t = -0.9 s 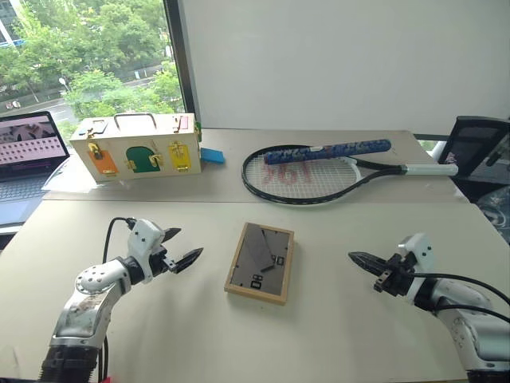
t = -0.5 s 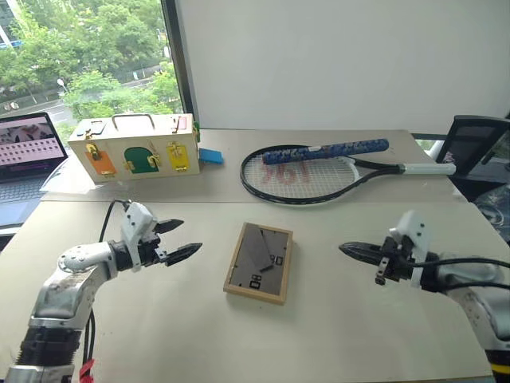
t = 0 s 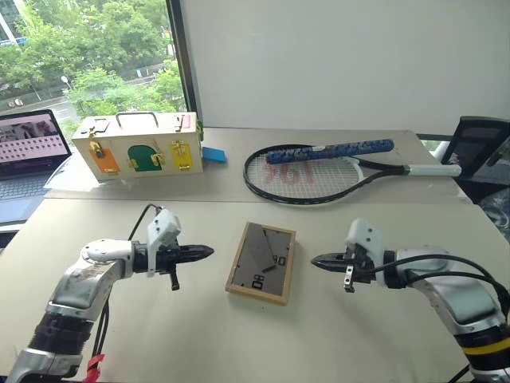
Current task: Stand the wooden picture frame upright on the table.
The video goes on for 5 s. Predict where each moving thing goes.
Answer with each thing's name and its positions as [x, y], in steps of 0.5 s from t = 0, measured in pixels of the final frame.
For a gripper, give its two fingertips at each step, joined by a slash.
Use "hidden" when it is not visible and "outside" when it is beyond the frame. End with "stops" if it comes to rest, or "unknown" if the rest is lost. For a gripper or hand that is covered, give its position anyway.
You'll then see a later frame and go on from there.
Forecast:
wooden picture frame: [261, 263] [267, 265] [266, 266] [263, 267] [263, 267] [263, 267] [263, 267] [264, 266] [267, 268] [272, 262] [277, 256]
left gripper: [212, 250]/[214, 251] [233, 268]/[233, 269] [236, 269]/[236, 271] [235, 267]/[235, 269] [213, 266]/[214, 267] [209, 234]/[212, 234] [226, 257]/[231, 255] [248, 272]/[260, 271] [256, 281]/[265, 281] [262, 275]/[272, 274] [268, 269]/[278, 268]
right gripper: [312, 260]/[311, 262] [294, 251]/[294, 254] [292, 264]/[292, 266] [294, 282]/[293, 284] [317, 274]/[316, 275] [321, 268]/[321, 270] [310, 266]/[310, 268] [292, 263]/[292, 266] [290, 265]/[290, 267] [286, 248]/[281, 263] [283, 231]/[271, 259]

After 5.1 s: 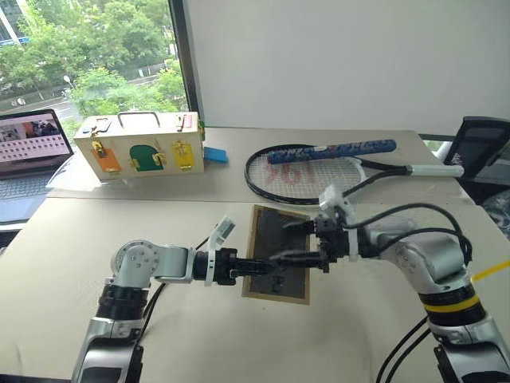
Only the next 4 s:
wooden picture frame: [278, 255] [273, 259] [274, 243] [277, 242] [278, 243] [284, 195] [277, 201] [275, 221] [273, 237]
left gripper: [269, 267]/[279, 266] [261, 271]/[270, 270] [261, 255]/[270, 253] [264, 255]/[273, 253] [257, 243]/[266, 240] [196, 215]/[207, 219] [204, 219]/[218, 227] [201, 224]/[216, 232] [197, 229]/[212, 238]
right gripper: [282, 227]/[269, 258] [293, 221]/[288, 259] [319, 200]/[312, 233] [299, 192]/[300, 221] [295, 202]/[297, 216] [294, 194]/[292, 207] [282, 232]/[277, 239] [285, 252]/[280, 260] [285, 268]/[280, 278]

